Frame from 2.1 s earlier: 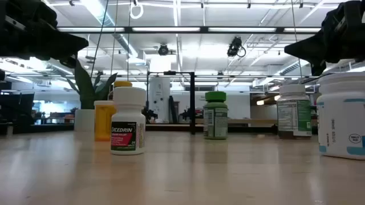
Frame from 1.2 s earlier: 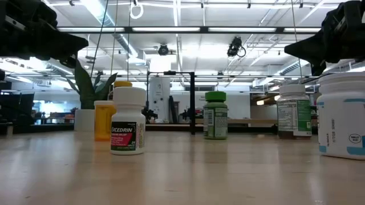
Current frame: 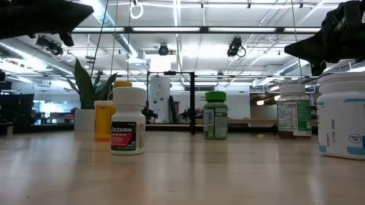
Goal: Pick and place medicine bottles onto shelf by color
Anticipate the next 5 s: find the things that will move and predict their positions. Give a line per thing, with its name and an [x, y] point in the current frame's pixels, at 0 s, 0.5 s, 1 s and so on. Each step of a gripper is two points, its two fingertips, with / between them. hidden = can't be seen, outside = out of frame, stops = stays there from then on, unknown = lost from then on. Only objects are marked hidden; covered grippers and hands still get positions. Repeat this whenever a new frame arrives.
robot's left gripper: [95, 12]/[95, 10] outside [138, 4]/[139, 4] [133, 15]/[133, 14] [131, 22]/[136, 17] [121, 18]/[128, 12] [120, 29]/[127, 22] stops
robot's right gripper: [284, 52]/[283, 52] [284, 51]/[283, 52] [284, 37]/[284, 38] [294, 21]/[294, 22] [273, 6]/[276, 14] [270, 32]/[274, 40] [288, 67]/[294, 73] [284, 77]/[298, 83] [287, 96]/[300, 98] [286, 98]/[297, 100] [285, 93]/[294, 94]

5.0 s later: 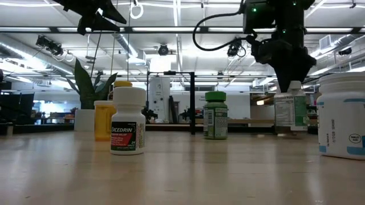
white-capped bottle with green label: [290, 108] [277, 91] [279, 95] [281, 100] [282, 103] [281, 103] [280, 103] [279, 103] stops
robot's right gripper: [285, 93]/[294, 94] [272, 79]/[281, 80] [281, 85]/[284, 85] [282, 87]/[284, 86] [280, 95]/[284, 94] [273, 90]/[282, 90] [275, 93]/[284, 93] [275, 93]/[284, 93] [273, 93]/[283, 93] [275, 83]/[286, 84] [268, 62]/[279, 68]

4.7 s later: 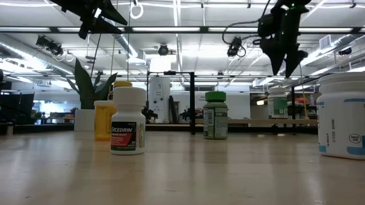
green bottle with green cap: [216, 116] [216, 116] [216, 116] [216, 116] [216, 116] [216, 116] [216, 116] [218, 115] [228, 113] [235, 105] [226, 86]
robot's left gripper: [122, 32]/[128, 24] [125, 34]/[129, 25] [130, 57]/[136, 50] [139, 47]/[146, 39] [122, 47]/[127, 40] [122, 46]/[127, 39] [121, 47]/[127, 40] stops
robot's right gripper: [274, 75]/[286, 77] [264, 60]/[274, 67] [262, 54]/[272, 64] [236, 45]/[249, 59] [204, 69]/[220, 82] [208, 80]/[229, 89] [205, 96]/[229, 102] [206, 97]/[228, 103] [214, 100]/[229, 104] [236, 88]/[246, 91] [226, 76]/[234, 77]

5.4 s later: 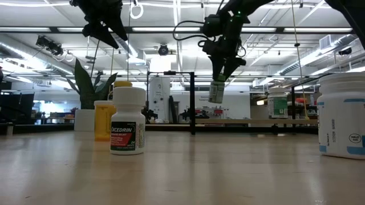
green bottle with green cap: [217, 89] [216, 93] [214, 97] [211, 102] [210, 105] stops
robot's left gripper: [118, 48]/[127, 41] [118, 48]/[128, 40] [118, 48]/[128, 40] [118, 48]/[128, 40] [118, 48]/[128, 40] [117, 49]/[127, 41] [113, 52]/[122, 44] [114, 51]/[123, 43] [116, 50]/[122, 44] [123, 45]/[128, 39] [130, 38]/[136, 32]
robot's right gripper: [215, 79]/[222, 82] [211, 78]/[218, 81] [211, 95]/[218, 97] [207, 94]/[215, 97] [207, 94]/[216, 97] [205, 93]/[215, 97] [214, 81]/[223, 85] [237, 62]/[246, 68] [237, 42]/[253, 52] outside/[293, 9] [312, 13]/outside

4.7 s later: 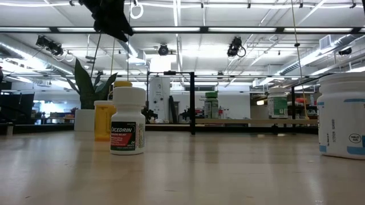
white bottle with blue-striped label: [347, 116] [347, 116] [347, 116] [347, 116] [347, 116] [348, 115] [326, 109] [272, 99] [253, 93] [265, 92] [287, 95]
robot's left gripper: [128, 41]/[134, 35] [130, 39]/[136, 32] [128, 41]/[134, 35] [128, 41]/[134, 35] [128, 41]/[134, 35] [128, 41]/[134, 35] [128, 41]/[134, 35] [128, 41]/[134, 35] [127, 41]/[134, 34] [125, 43]/[133, 36] [121, 47]/[129, 39]
robot's right gripper: outside [312, 44]/[363, 52] [320, 79]/outside [319, 86]/[359, 93] [333, 88]/[363, 94] [343, 95]/outside [329, 94]/[347, 99] [264, 82]/[278, 87] [247, 83]/[257, 86] [270, 84]/[278, 85] [289, 87]/[293, 87]

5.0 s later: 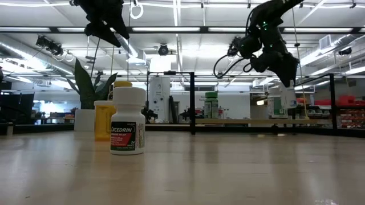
white bottle with blue-striped label: [287, 95] [295, 102] [294, 101] [300, 102] [303, 105] [300, 105] stops
robot's left gripper: [121, 47]/[129, 39] [120, 47]/[130, 38] [118, 47]/[128, 39] [118, 48]/[127, 39] [117, 49]/[126, 40] [116, 49]/[126, 40] [115, 50]/[124, 41] [115, 50]/[124, 41] [112, 54]/[120, 49] [120, 79]/[131, 74] [117, 93]/[128, 90]
robot's right gripper: [289, 87]/[293, 87] [301, 94]/[300, 96] [296, 94]/[296, 95] [307, 92]/[306, 94] [305, 96]/[305, 97] [306, 98]/[306, 99] [306, 97]/[307, 98] [305, 83]/[313, 85] [299, 76]/[309, 80] [289, 60]/[298, 69] [283, 56]/[293, 65]

